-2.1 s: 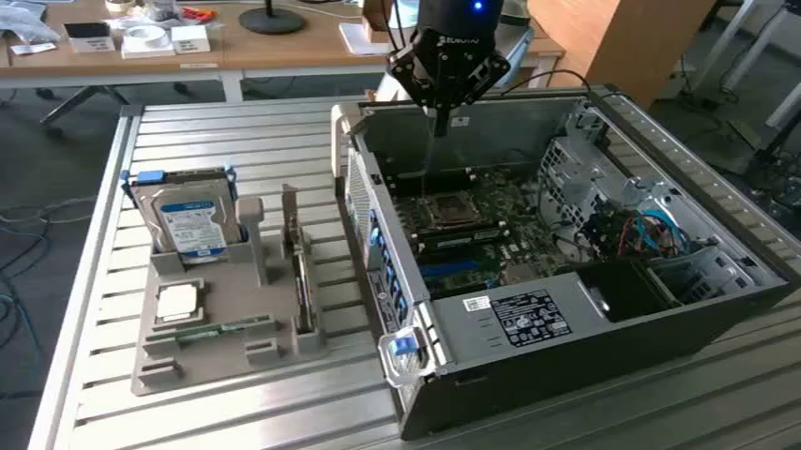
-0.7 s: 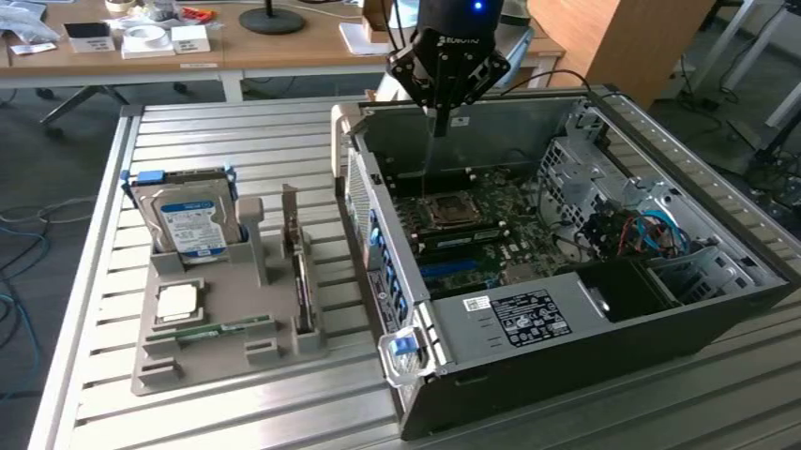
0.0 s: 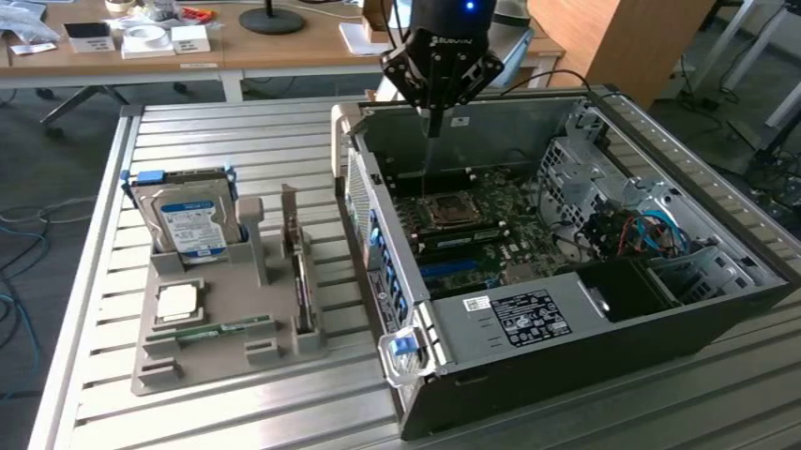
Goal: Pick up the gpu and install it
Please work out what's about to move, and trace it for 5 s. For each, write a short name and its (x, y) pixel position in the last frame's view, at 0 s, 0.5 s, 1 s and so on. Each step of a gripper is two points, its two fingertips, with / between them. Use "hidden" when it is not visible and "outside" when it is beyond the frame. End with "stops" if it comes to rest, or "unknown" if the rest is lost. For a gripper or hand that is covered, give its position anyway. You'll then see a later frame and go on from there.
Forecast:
gripper: (431, 126)/(430, 126) (430, 126)/(429, 126) (429, 126)/(428, 126) (428, 126)/(427, 126) (427, 127)/(426, 127) (425, 127)/(424, 127) (424, 127)/(423, 127) (423, 127)/(422, 127) (423, 127)/(422, 127) (419, 127)/(419, 127) (413, 128)/(413, 128)

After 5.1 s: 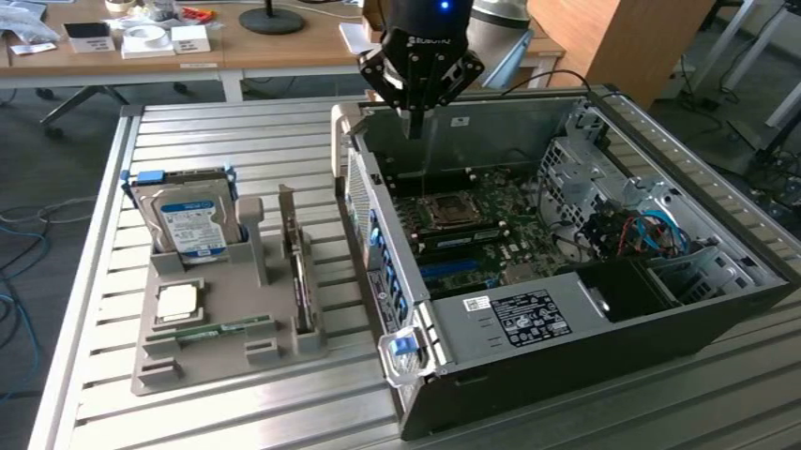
gripper: (412, 128)/(412, 128) (405, 129)/(405, 129) (400, 130)/(400, 130) (396, 130)/(395, 130) (389, 131)/(389, 131) (381, 132)/(380, 132) (374, 133)/(373, 133) (368, 133)/(367, 133) stops

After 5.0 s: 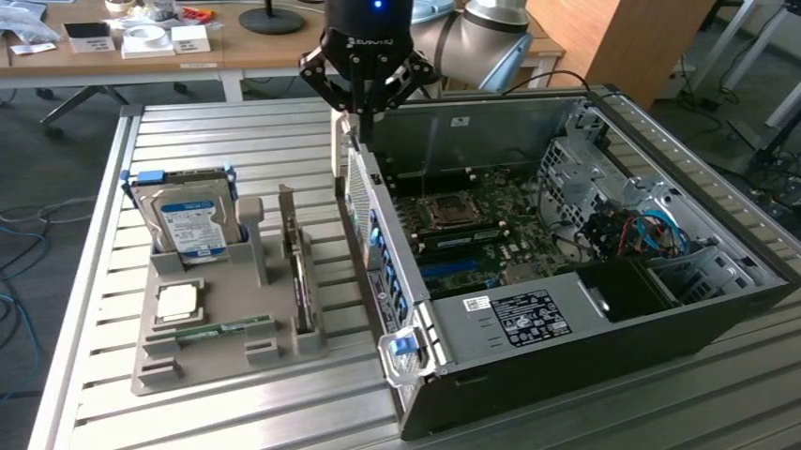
gripper: (364, 134)/(363, 134) (359, 134)/(358, 134) (352, 135)/(351, 135) (344, 136)/(344, 136) (333, 137)/(333, 137) (327, 138)/(326, 138) (322, 139)/(321, 139) (316, 139)/(315, 139) (311, 140)/(310, 140) (305, 141)/(305, 141) (300, 141)/(300, 141)

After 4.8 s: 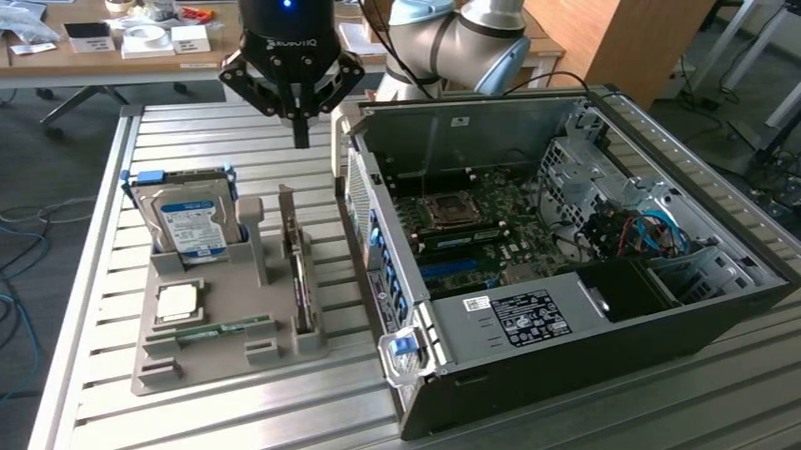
gripper: (302, 141)/(302, 141) (296, 142)/(296, 142) (295, 142)/(294, 142) (289, 142)/(289, 143) (283, 143)/(283, 143) (282, 144)/(282, 144) (283, 148)/(282, 148) (283, 153)/(283, 153) (284, 159)/(284, 159) (285, 165)/(284, 165) (285, 168)/(285, 168)

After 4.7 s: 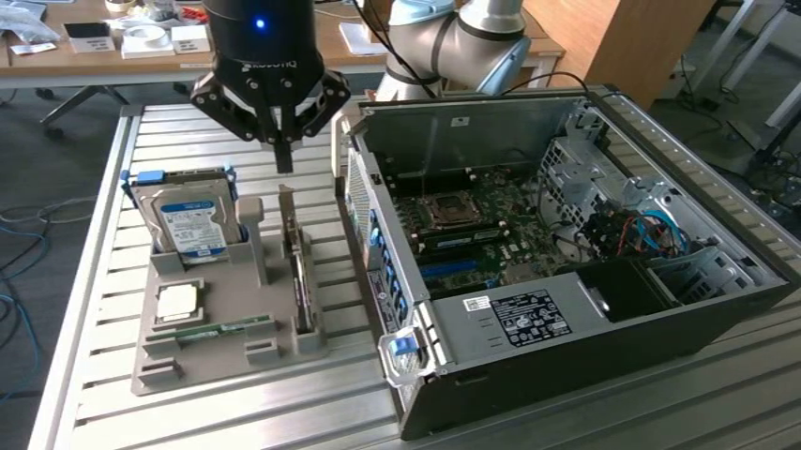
gripper: (285, 167)/(284, 167) (285, 169)/(285, 169) (286, 171)/(285, 171) (286, 172)/(285, 172) (286, 176)/(286, 176) (287, 181)/(286, 181) (286, 185)/(285, 185) stops

